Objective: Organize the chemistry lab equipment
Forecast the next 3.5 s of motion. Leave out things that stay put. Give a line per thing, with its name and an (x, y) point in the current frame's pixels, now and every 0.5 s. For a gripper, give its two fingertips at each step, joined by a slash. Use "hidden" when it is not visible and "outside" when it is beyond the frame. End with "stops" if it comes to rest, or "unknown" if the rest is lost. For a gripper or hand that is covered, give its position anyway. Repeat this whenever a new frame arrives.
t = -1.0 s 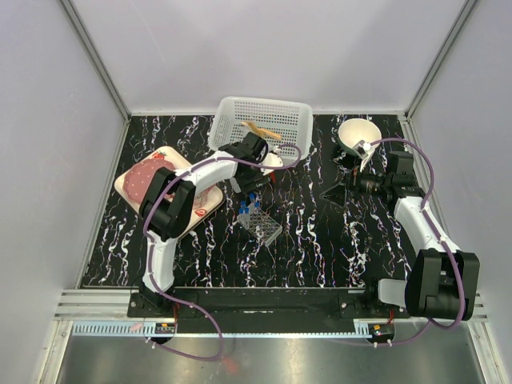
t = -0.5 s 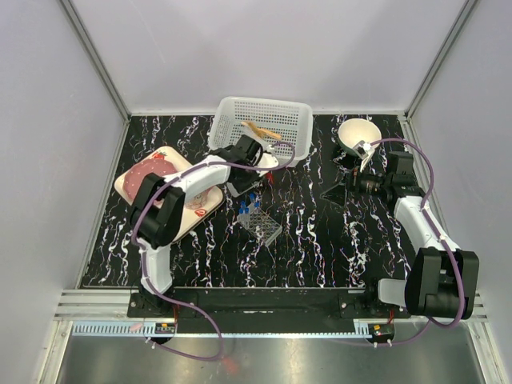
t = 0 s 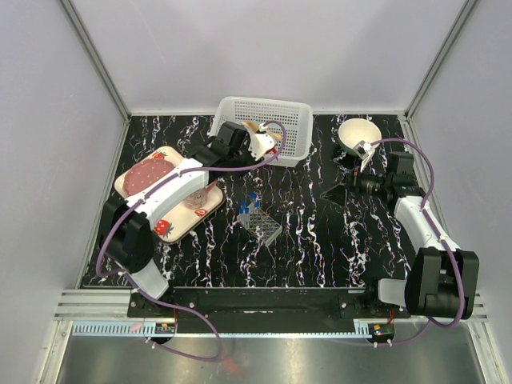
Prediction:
white squeeze bottle with red cap: (258, 154) (266, 134) (277, 137) (284, 143) stops
robot's left gripper: (243, 160)/(248, 169) (245, 114)/(263, 132) (225, 111)/(249, 127) (195, 154)/(222, 165) (172, 182)/(201, 189) (160, 180)/(189, 185) (157, 185)/(187, 189) (153, 187)/(184, 191)
robot's right gripper: (321, 196)/(332, 187) (322, 195)/(333, 186) (325, 194)/(337, 184) (338, 188)/(354, 179) (365, 157)/(392, 152) (395, 134)/(433, 135) (392, 137)/(428, 140) (389, 142)/(424, 145)

